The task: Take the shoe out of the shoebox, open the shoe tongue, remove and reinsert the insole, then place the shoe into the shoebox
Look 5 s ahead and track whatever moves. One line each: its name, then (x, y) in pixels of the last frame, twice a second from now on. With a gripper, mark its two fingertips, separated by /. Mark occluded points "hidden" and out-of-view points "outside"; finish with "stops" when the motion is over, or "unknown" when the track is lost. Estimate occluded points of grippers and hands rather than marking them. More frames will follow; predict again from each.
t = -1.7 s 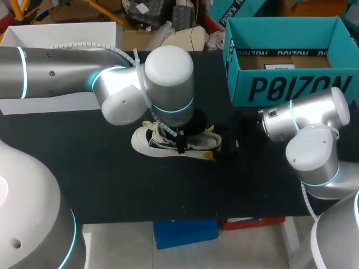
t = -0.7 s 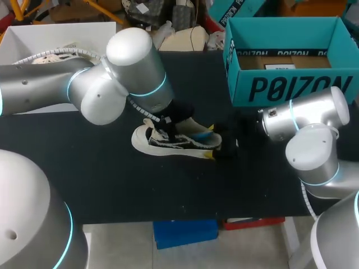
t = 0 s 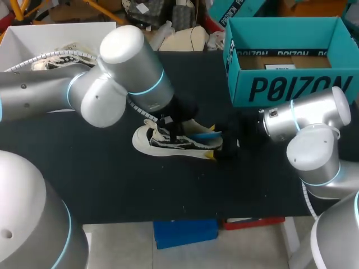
blue and white insole: (181, 140) (182, 140) (182, 141) (183, 141) (185, 141) (185, 141) (187, 141) (190, 138) (202, 114) (206, 98) (204, 93)
robot's left gripper: (185, 138)/(185, 138) (189, 139)/(190, 145) (190, 138)/(191, 150) (193, 138)/(195, 150) (200, 139)/(202, 146) (206, 139)/(207, 146) (209, 142)/(209, 145) (208, 138)/(208, 141) (223, 105)/(223, 107) (215, 79)/(215, 81) (214, 76)/(214, 78)

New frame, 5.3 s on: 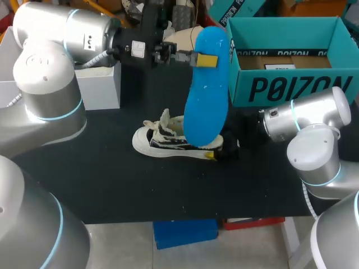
blue and white insole: (208, 89) (214, 78) (220, 67) (224, 59) stops
robot's left gripper: (217, 62)/(217, 63) (232, 25)/(232, 25) (233, 19)/(233, 20) stops
robot's right gripper: (205, 155)/(206, 137) (205, 155)/(206, 137) (205, 155)/(206, 137) (208, 157)/(209, 136) (210, 154)/(212, 133) (204, 155)/(205, 134) (203, 157)/(204, 137) (202, 158)/(203, 138) (197, 156)/(198, 134) (199, 154)/(201, 131) (201, 157)/(204, 134)

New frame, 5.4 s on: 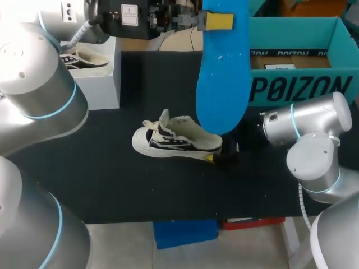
black and white sneaker: (177, 140) (177, 140) (177, 140) (177, 140) (177, 140) (177, 140) (178, 137) (182, 129) (186, 120) (192, 118) (190, 118)
robot's right gripper: (204, 158)/(206, 135) (207, 162)/(209, 140) (216, 144)/(215, 123) (204, 137)/(201, 117) (190, 135)/(188, 116) (182, 141)/(182, 122) (180, 137)/(180, 134) (180, 135)/(180, 135) (186, 124)/(186, 124) (202, 116)/(202, 116) (201, 113)/(201, 113)

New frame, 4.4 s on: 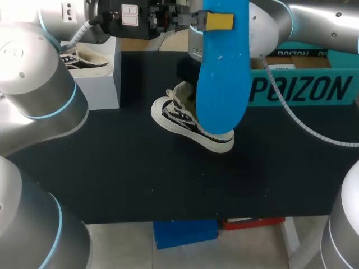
black and white sneaker: (192, 118) (190, 117) (190, 123) (191, 126) (191, 128) stops
blue and white insole: (224, 59) (224, 59) (224, 59) (224, 59) (224, 59) (224, 59) (224, 59) (224, 59) (224, 59) (224, 59) (223, 66)
robot's left gripper: (233, 20)/(232, 20) (233, 20)/(232, 20) (233, 20)/(232, 20) (233, 20)/(232, 20) (233, 20)/(232, 20) (233, 20)/(232, 20) (233, 20)/(232, 20) (233, 20)/(232, 20) (233, 20)/(232, 20) (233, 20)/(232, 20) (235, 34)/(234, 36)
robot's right gripper: (199, 114)/(200, 114) (200, 113)/(200, 113) (205, 120)/(205, 120) (202, 126)/(202, 126) (191, 118)/(204, 119) (188, 106)/(216, 112) (196, 102)/(220, 111) (202, 101)/(220, 115) (207, 99)/(218, 117) (214, 97)/(218, 114) (215, 95)/(219, 112)

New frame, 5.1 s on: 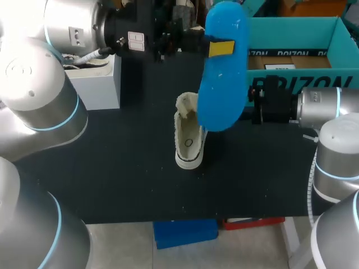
blue and white insole: (223, 68) (218, 85) (213, 102) (206, 118) (198, 135) (191, 151) (187, 160) (186, 149) (182, 156) (183, 140) (188, 120)
robot's left gripper: (233, 43)/(233, 45) (217, 72)/(217, 74) (216, 76)/(215, 78) (204, 118)/(203, 122) (190, 145)/(190, 149) (194, 148)/(193, 152) (188, 168)/(188, 172) (191, 164)/(191, 166) (186, 178)/(186, 179) (187, 165)/(187, 166) (192, 140)/(192, 141)

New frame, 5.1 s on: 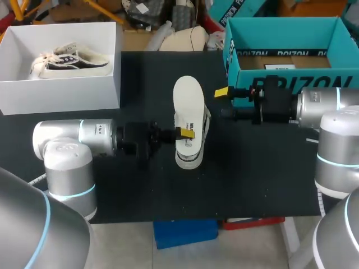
robot's left gripper: (193, 137)/(193, 138) (193, 136)/(193, 138) (193, 136)/(193, 138) (193, 136)/(193, 138) (193, 136)/(193, 138) (187, 130)/(184, 136) (182, 131)/(167, 135) (186, 134)/(164, 130) (192, 136)/(164, 133) (196, 133)/(163, 132) (203, 131)/(169, 128)
robot's right gripper: (215, 95)/(219, 112) (213, 96)/(217, 113) (204, 102)/(206, 113) (192, 106)/(193, 113) (189, 109)/(190, 112) stops

